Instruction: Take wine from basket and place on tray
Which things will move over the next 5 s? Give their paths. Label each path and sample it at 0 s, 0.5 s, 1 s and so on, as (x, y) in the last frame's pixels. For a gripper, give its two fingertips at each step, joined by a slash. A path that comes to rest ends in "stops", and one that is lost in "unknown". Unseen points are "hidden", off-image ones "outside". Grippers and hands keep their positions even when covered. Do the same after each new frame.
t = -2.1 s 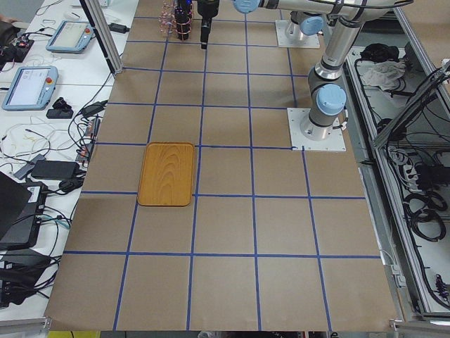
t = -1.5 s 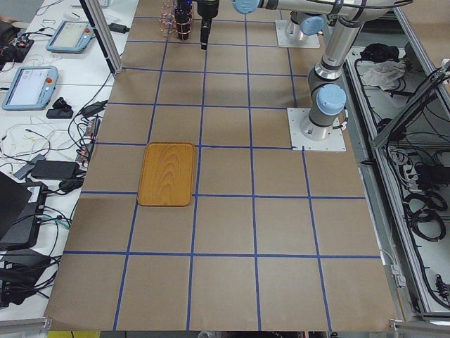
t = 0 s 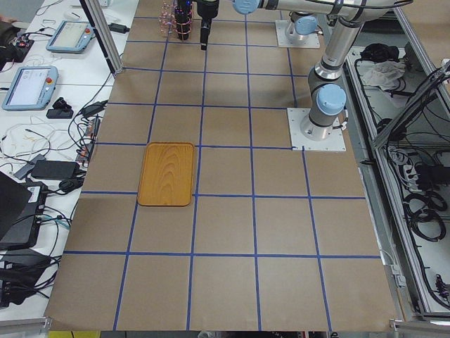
dark wine bottle: (184, 15) (184, 15) (184, 15) (184, 15) hidden hidden hidden hidden (230, 25) (229, 35) (228, 47)
robot's left gripper: (204, 50)/(206, 36) (204, 50)/(206, 37) (204, 50)/(207, 37) (204, 51)/(207, 37) (204, 51)/(207, 37) (204, 51)/(206, 37) (203, 54)/(205, 40) (201, 65)/(201, 50) (200, 70)/(199, 55) (198, 80)/(197, 64) (196, 90)/(197, 73)
robot's right gripper: outside outside outside outside outside outside outside outside (232, 6)/(232, 2) (230, 24)/(231, 19) (229, 36)/(229, 32)

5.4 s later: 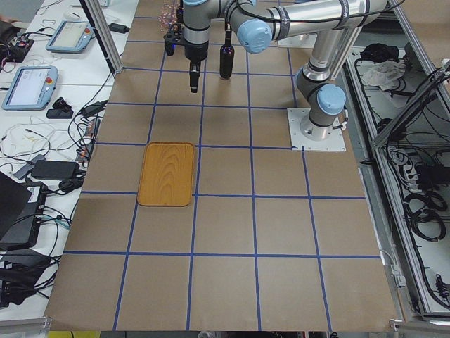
robot's left gripper: (194, 92)/(196, 76) (193, 97)/(195, 80) (194, 97)/(195, 80) (195, 94)/(196, 78) (196, 78)/(200, 63) (200, 57)/(206, 43) (213, 42)/(218, 28) (224, 39)/(229, 26) (228, 43)/(233, 31) (228, 45)/(234, 34) (231, 46)/(235, 39)
robot's right gripper: (229, 42)/(229, 38) (230, 43)/(230, 38) (230, 43)/(230, 38) (228, 42)/(228, 30) (218, 20)/(219, 9) outside outside outside outside outside outside

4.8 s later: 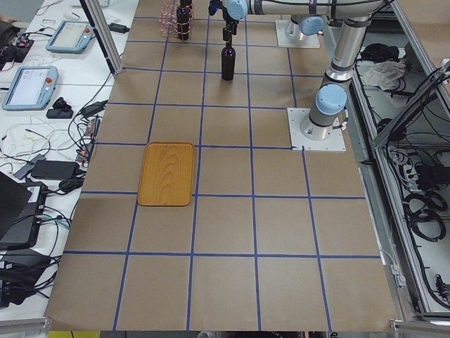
dark wine bottle: (228, 59) (228, 59) (228, 59) (228, 59) (228, 59) (229, 59) (211, 72) (194, 85) (178, 100) (168, 125) (158, 150)
robot's left gripper: (230, 46)/(235, 36) (232, 46)/(234, 42) (232, 44)/(232, 44) (231, 46)/(235, 38) (226, 47)/(232, 36) (228, 46)/(231, 42) (222, 44)/(224, 40) (196, 50)/(198, 46) (172, 89)/(175, 84) (156, 125)/(160, 119) (155, 139)/(158, 133)

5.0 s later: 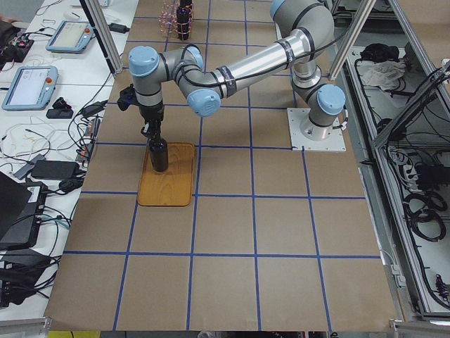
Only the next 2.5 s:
robot's left gripper: (155, 140)/(158, 134) (156, 142)/(159, 136) (156, 144)/(160, 135) (158, 138)/(166, 120) (171, 106)/(177, 88) (185, 74)/(189, 58)

